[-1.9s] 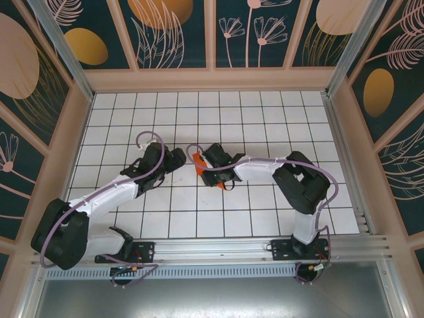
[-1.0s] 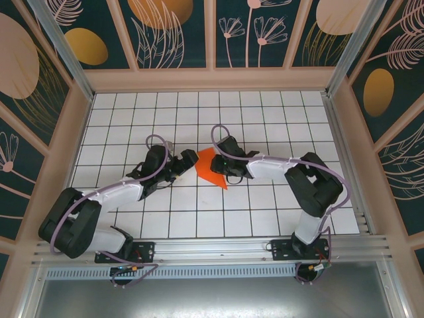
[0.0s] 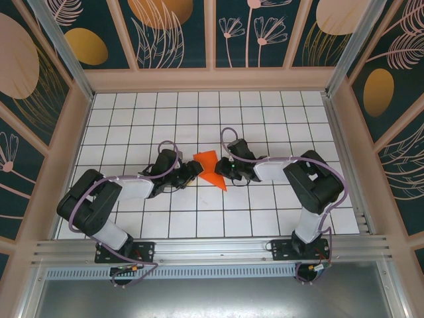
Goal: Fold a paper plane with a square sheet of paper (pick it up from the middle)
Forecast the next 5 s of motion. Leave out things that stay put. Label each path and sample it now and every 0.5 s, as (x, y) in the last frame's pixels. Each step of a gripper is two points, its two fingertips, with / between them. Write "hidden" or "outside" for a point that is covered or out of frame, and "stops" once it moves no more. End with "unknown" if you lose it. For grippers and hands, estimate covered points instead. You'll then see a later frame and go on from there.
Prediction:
robot's left gripper: (194, 178)/(203, 170) (197, 177)/(205, 169) (198, 176)/(207, 168) (197, 175)/(206, 166) (203, 172)/(209, 167) (206, 171)/(206, 170) (207, 169)/(207, 169) (207, 168)/(208, 167) (206, 169)/(207, 168) (189, 158)/(196, 151) (189, 168)/(195, 163)
robot's right gripper: (217, 170)/(221, 171) (217, 170)/(220, 171) (217, 169)/(221, 171) (218, 169)/(221, 171) (219, 169)/(223, 171) (220, 162)/(229, 164) (213, 176)/(223, 170) (213, 177)/(219, 171) (215, 173)/(216, 172) (214, 173)/(215, 173) (212, 175)/(212, 175)

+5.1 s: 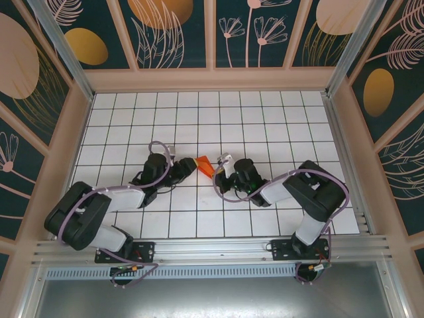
robot's left gripper: (192, 168)/(197, 164) (204, 170)/(207, 167) (207, 171)/(210, 168) (209, 173)/(211, 171) (209, 174)/(212, 173) (210, 174)/(212, 172) (210, 174)/(212, 173) (211, 174)/(213, 172) (211, 174)/(213, 172) (210, 170)/(213, 168) (213, 177)/(215, 176)
robot's right gripper: (213, 175)/(213, 174) (215, 173)/(215, 173) (214, 177)/(214, 177) (214, 179)/(215, 179) (214, 180)/(214, 179) (213, 180)/(214, 180) (215, 181)/(218, 181) (215, 183)/(219, 181) stops

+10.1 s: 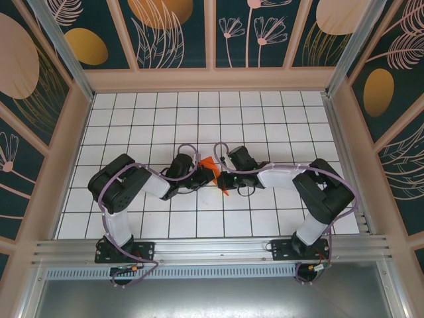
robot's left gripper: (214, 177)/(215, 176) (214, 177)/(215, 176) (214, 177)/(214, 177) (214, 178)/(214, 177) (214, 178)/(214, 177) (214, 178)/(214, 177) (214, 178)/(214, 177) (214, 178)/(214, 177) (214, 177)/(215, 177) (206, 167)/(206, 167) (212, 169)/(212, 169)
robot's right gripper: (219, 184)/(219, 184) (219, 185)/(219, 185) (219, 185)/(219, 185) (220, 186)/(221, 186) (222, 188)/(223, 188) (223, 191)/(224, 191) (225, 193)/(225, 193) (231, 199)/(231, 199) (225, 188)/(225, 188) (219, 180)/(219, 180) (218, 179)/(218, 179)

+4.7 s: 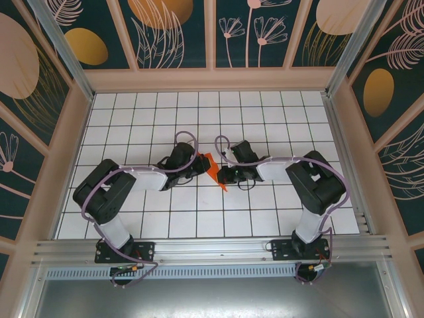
robot's left gripper: (209, 163)/(209, 163) (212, 168)/(213, 168) (212, 168)/(212, 168) (211, 169)/(212, 168) (212, 168)/(212, 168) (212, 168)/(213, 168) (203, 160)/(208, 159) (208, 163)/(211, 162) (208, 164)/(209, 164) (207, 164)/(209, 164) (199, 159)/(201, 158)
robot's right gripper: (218, 179)/(218, 179) (218, 178)/(218, 178) (216, 180)/(216, 180) (221, 188)/(221, 188) (226, 191)/(226, 191) (218, 181)/(218, 181) (218, 182)/(219, 182) (218, 182)/(218, 182) (214, 174)/(215, 174) stops

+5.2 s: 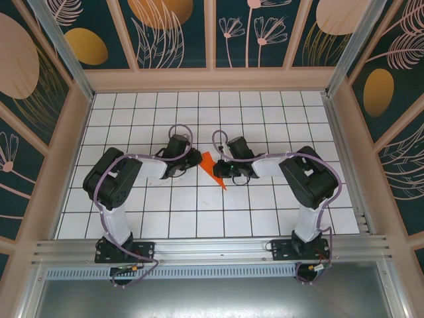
orange folded paper: (209, 167) (209, 167) (209, 167) (210, 167) (211, 168) (213, 169) (213, 169) (213, 169) (215, 169) (218, 168) (220, 167)
robot's left gripper: (197, 158)/(199, 157) (187, 153)/(189, 152) (201, 155)/(201, 155) (201, 159)/(201, 159) (185, 155)/(188, 154) (185, 155)/(198, 149) (210, 164)/(228, 159) (204, 170)/(214, 167) (207, 170)/(208, 170) (215, 152)/(215, 152) (214, 168)/(214, 168)
robot's right gripper: (215, 173)/(215, 173) (215, 173)/(215, 173) (215, 173)/(215, 173) (215, 173)/(215, 173) (216, 174)/(217, 174) (223, 151)/(234, 152) (251, 155)/(268, 161) (254, 157)/(271, 163) (254, 157)/(269, 163) (251, 154)/(264, 158) (230, 160)/(235, 161)

